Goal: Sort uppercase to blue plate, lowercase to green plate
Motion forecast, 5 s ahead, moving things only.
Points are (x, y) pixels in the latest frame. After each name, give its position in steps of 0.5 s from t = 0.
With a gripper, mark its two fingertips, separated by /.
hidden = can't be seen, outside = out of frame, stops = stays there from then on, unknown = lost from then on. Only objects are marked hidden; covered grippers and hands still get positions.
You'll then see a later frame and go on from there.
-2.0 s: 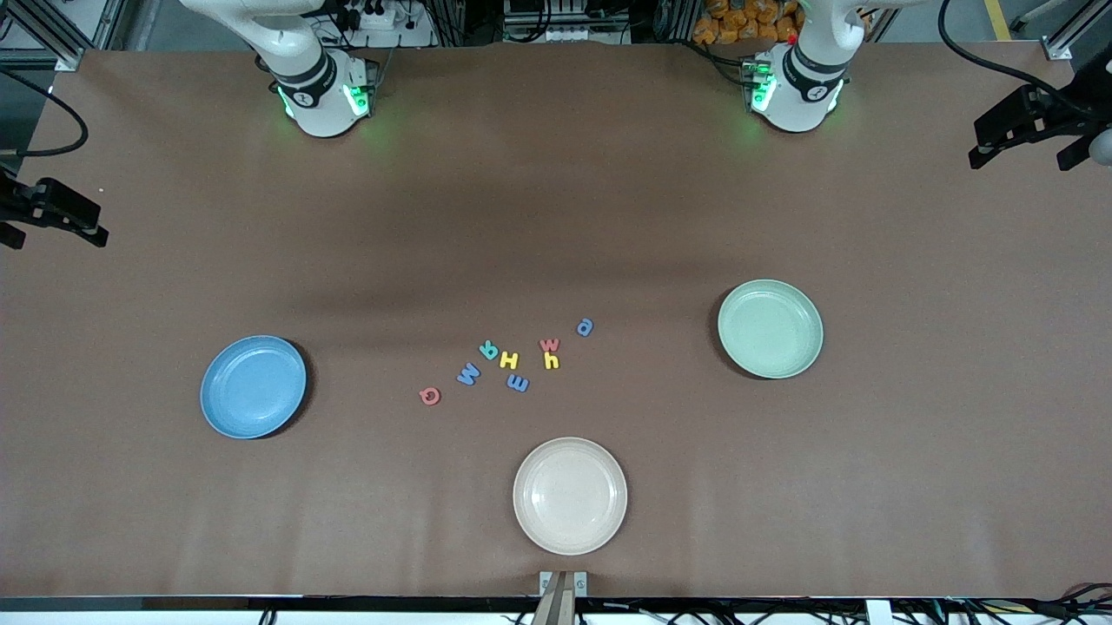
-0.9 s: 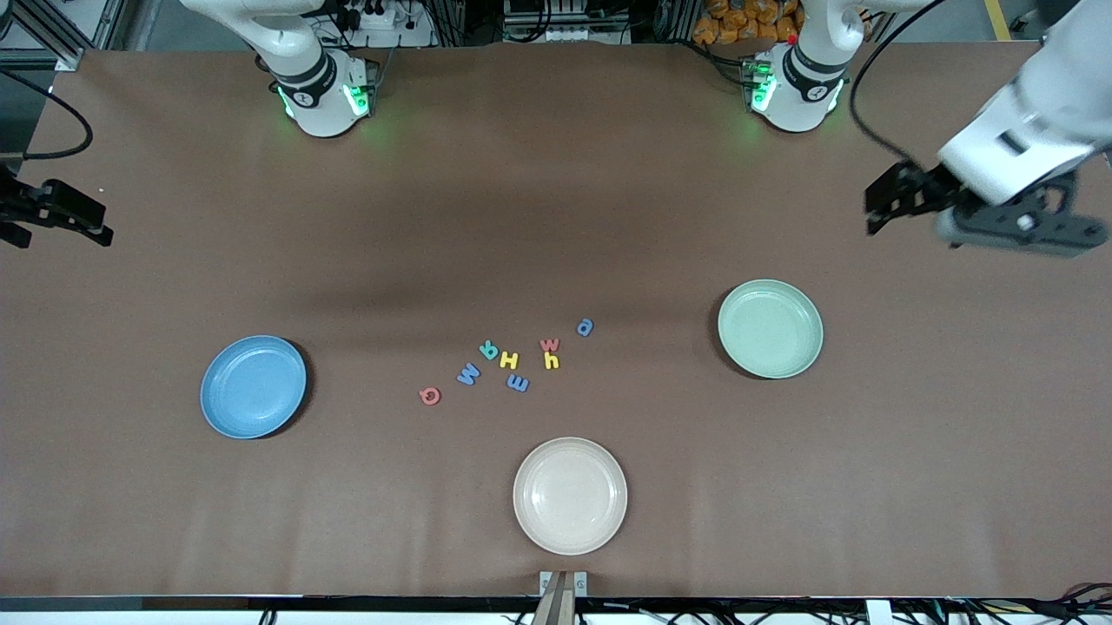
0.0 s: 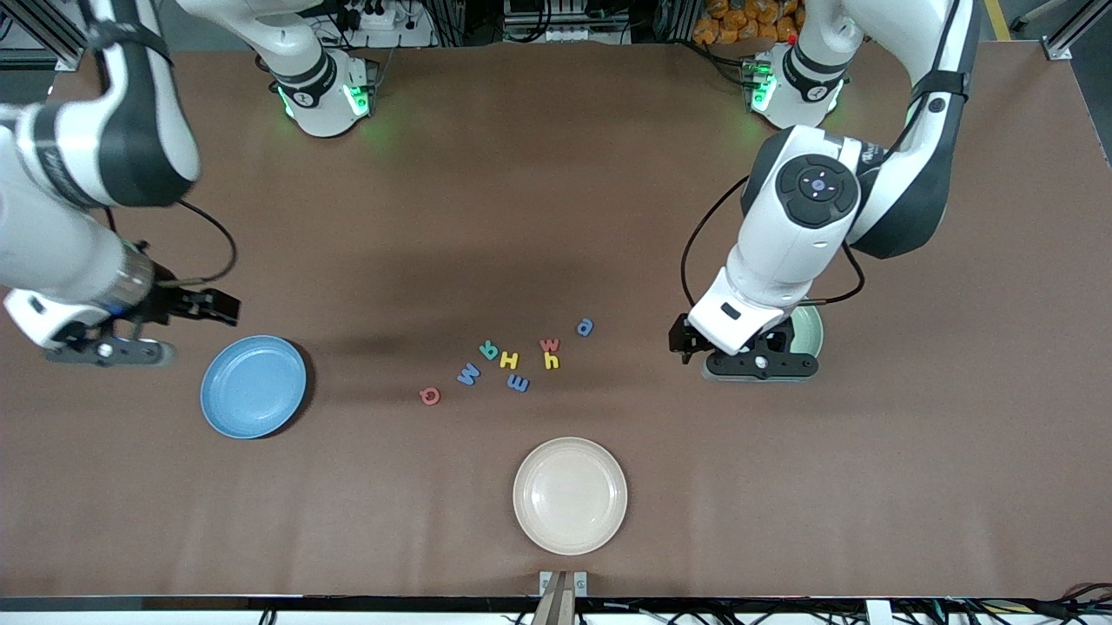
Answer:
robot's left gripper: (685, 360)/(746, 361) (635, 352)/(692, 358) (580, 361)/(630, 372) (540, 325)/(584, 341) (550, 326)/(592, 343) (556, 328)/(597, 344) (559, 320)/(600, 336) (562, 312)/(602, 328) (567, 318)/(600, 331) stops
robot's right gripper: (172, 319)/(234, 320) (269, 355)/(324, 354) (301, 371)/(353, 369) (281, 371)/(332, 374) (277, 371)/(328, 375) (269, 373)/(318, 380) (280, 372)/(328, 380) stops

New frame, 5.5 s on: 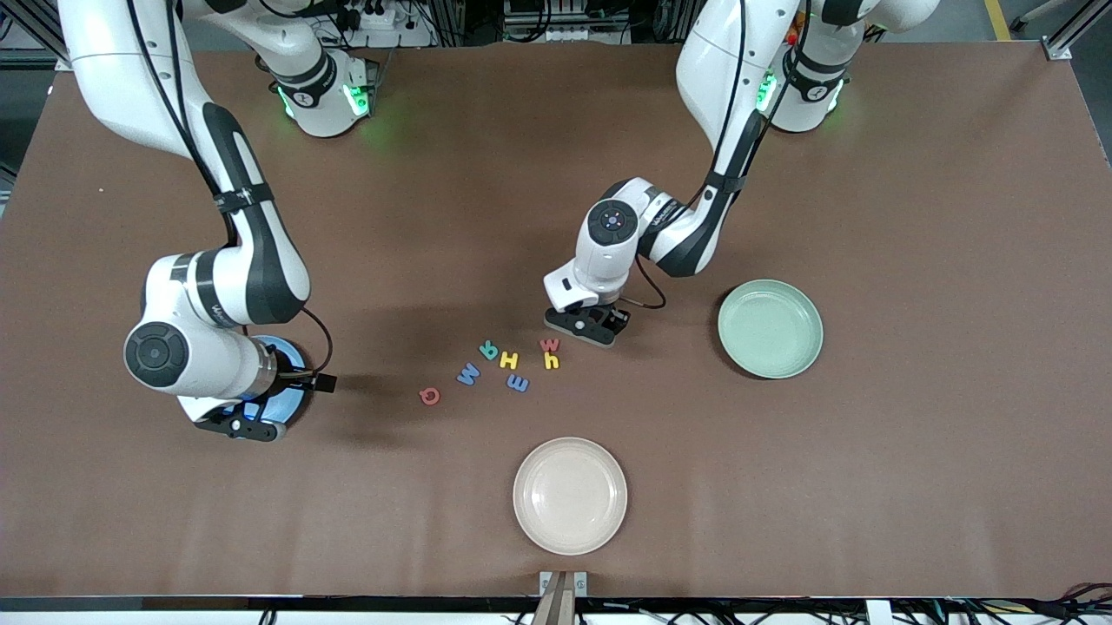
robot's left gripper: (572, 324)/(599, 334) (574, 326)/(596, 334) (577, 328)/(592, 333) (579, 328)/(591, 333) (591, 324)/(603, 328) (625, 317)/(637, 322) (668, 314)/(681, 320) (713, 332)/(725, 338) (734, 330)/(747, 337) (730, 322)/(758, 336) (682, 326)/(726, 345)
robot's right gripper: (281, 374)/(329, 383) (281, 374)/(329, 383) (281, 374)/(329, 383) (283, 374)/(330, 385) (290, 375)/(335, 390) (341, 380)/(382, 401) (366, 384)/(400, 413) (399, 381)/(422, 420) (412, 382)/(427, 424) (429, 374)/(444, 415) (422, 377)/(435, 419)

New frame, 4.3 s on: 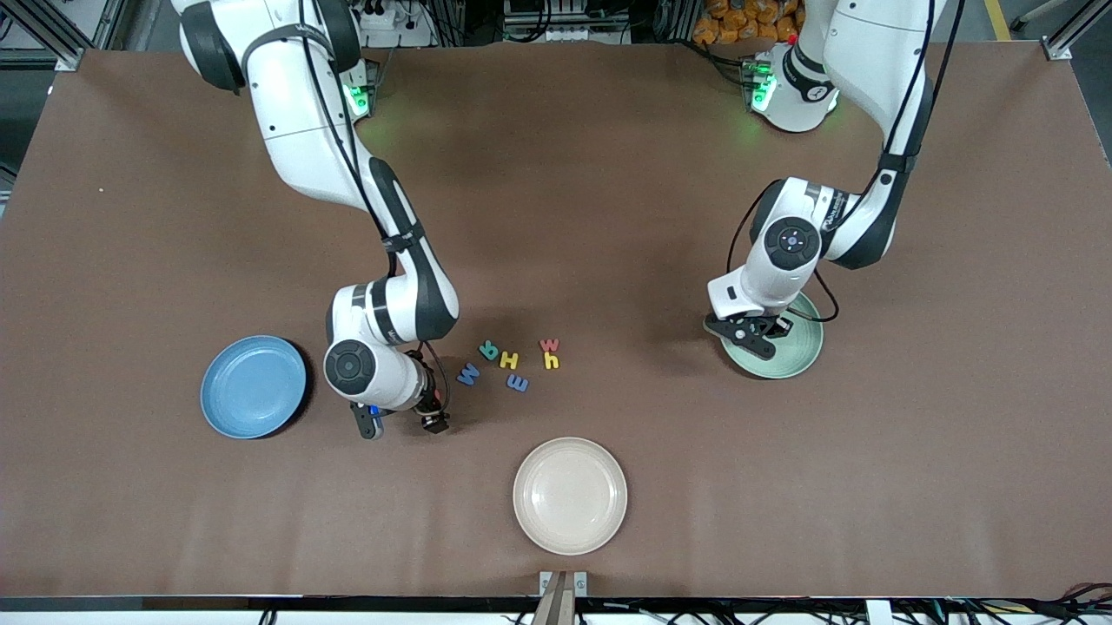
red uppercase letter Q: (429, 396) (429, 396) (429, 396) (429, 397) (403, 404) (375, 411) hidden (240, 380) (260, 377) stops
robot's left gripper: (736, 325)/(752, 333) (705, 321)/(749, 342) (642, 351)/(687, 371) (580, 366)/(624, 387) (572, 380)/(619, 381) (563, 373)/(609, 368) (542, 370)/(590, 367) (537, 381)/(584, 382) (530, 380)/(576, 375) (530, 374)/(575, 367) (535, 374)/(579, 366)
robot's right gripper: (430, 373)/(445, 414) (422, 377)/(436, 419) (425, 377)/(438, 417) (432, 391)/(437, 408) (410, 401)/(417, 417) (323, 399)/(333, 414) (254, 377)/(268, 390) (222, 370)/(240, 386) (211, 362)/(248, 393) stops

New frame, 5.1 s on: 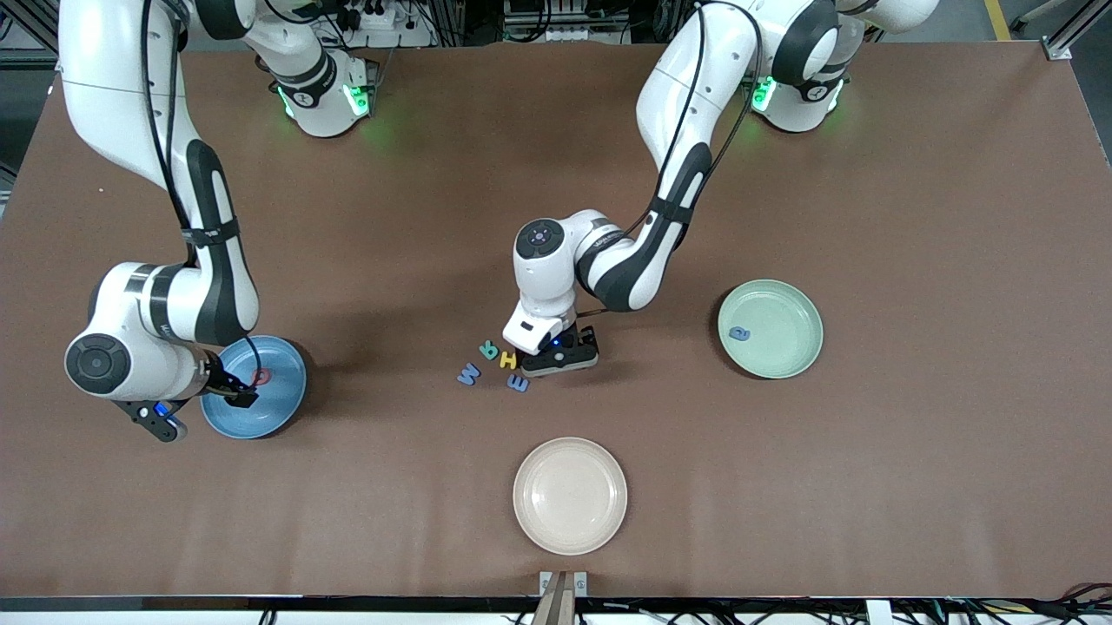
robot's left gripper: (535, 373)/(580, 365) (540, 367)/(578, 360) (543, 367)/(573, 361) (545, 367)/(569, 362) (549, 367)/(564, 364) (550, 367)/(563, 364) (558, 367)/(572, 366) (602, 375)/(615, 376) (654, 363)/(668, 365) (697, 339)/(710, 342) (740, 330)/(753, 334)
robot's right gripper: (214, 360)/(251, 390) (215, 360)/(252, 390) (215, 360)/(252, 390) (215, 360)/(252, 390) (216, 360)/(253, 390) (223, 361)/(261, 390) (275, 360)/(308, 393) (362, 366)/(391, 402) (427, 363)/(458, 396) (446, 360)/(481, 386) (452, 362)/(488, 386)

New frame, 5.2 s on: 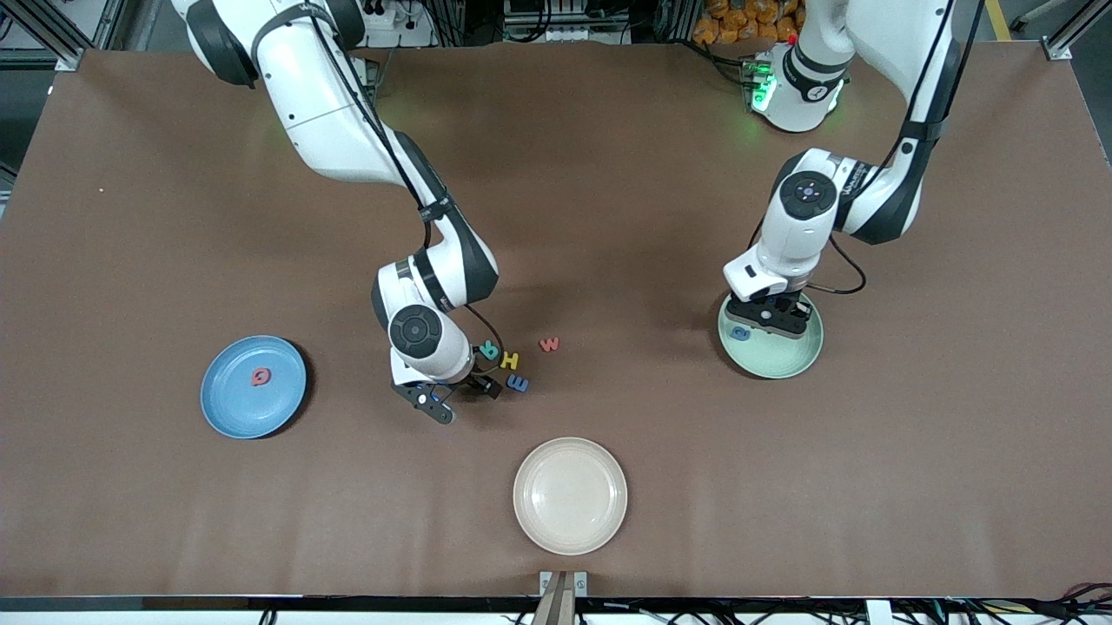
robot's left gripper: (754, 327)/(768, 331) (758, 324)/(776, 329) (739, 317)/(786, 332) (689, 325)/(736, 336) (611, 343)/(658, 348) (575, 350)/(621, 353) (565, 353)/(612, 356) (547, 360)/(593, 365) (528, 345)/(572, 352) stops
robot's right gripper: (454, 363)/(489, 387) (469, 373)/(486, 383) (468, 378)/(481, 387) (379, 393)/(393, 402) (262, 382)/(279, 389) (223, 373)/(262, 387) (255, 373)/(304, 385) (258, 379)/(307, 391) (282, 376)/(332, 385) (286, 369)/(337, 377) (287, 366)/(338, 374)

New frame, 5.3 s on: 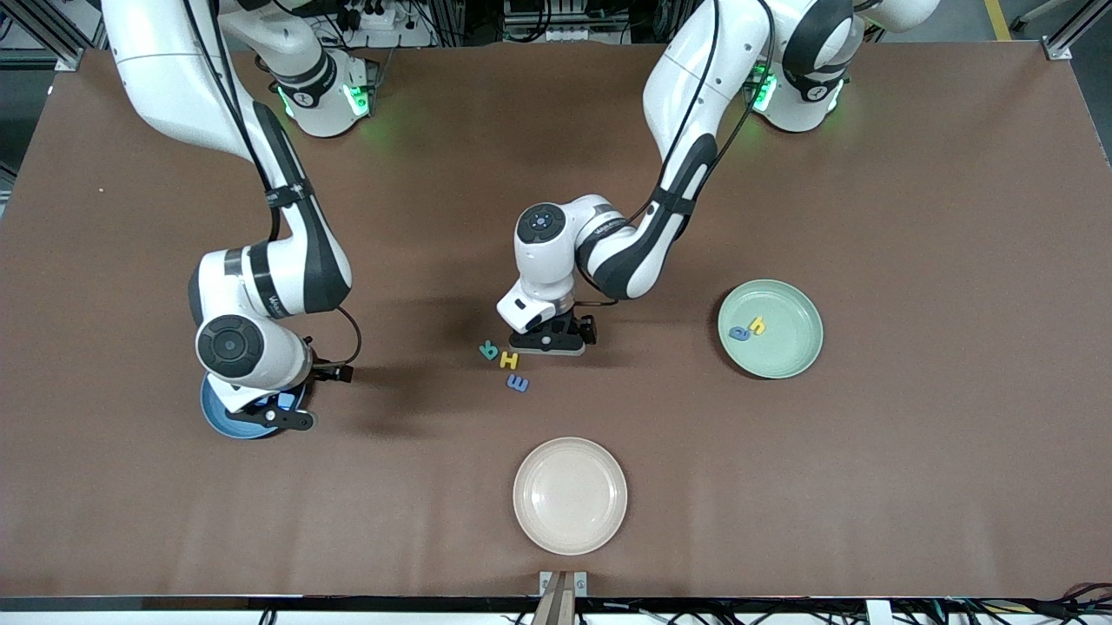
robot's left gripper: (533, 349)/(577, 351) (533, 353)/(574, 353) (536, 355)/(564, 355) (530, 349)/(556, 348) (536, 348)/(555, 347) (537, 348)/(555, 347) (557, 351)/(576, 352) (609, 364)/(629, 367) (647, 360)/(667, 365) (693, 337)/(713, 344) (708, 321)/(727, 329)
robot's right gripper: (288, 366)/(339, 374) (289, 365)/(339, 373) (289, 365)/(339, 373) (289, 365)/(339, 373) (289, 365)/(339, 373) (297, 368)/(348, 375) (325, 365)/(375, 373) (407, 343)/(455, 351) (491, 338)/(538, 344) (499, 362)/(544, 369) (494, 362)/(538, 369)

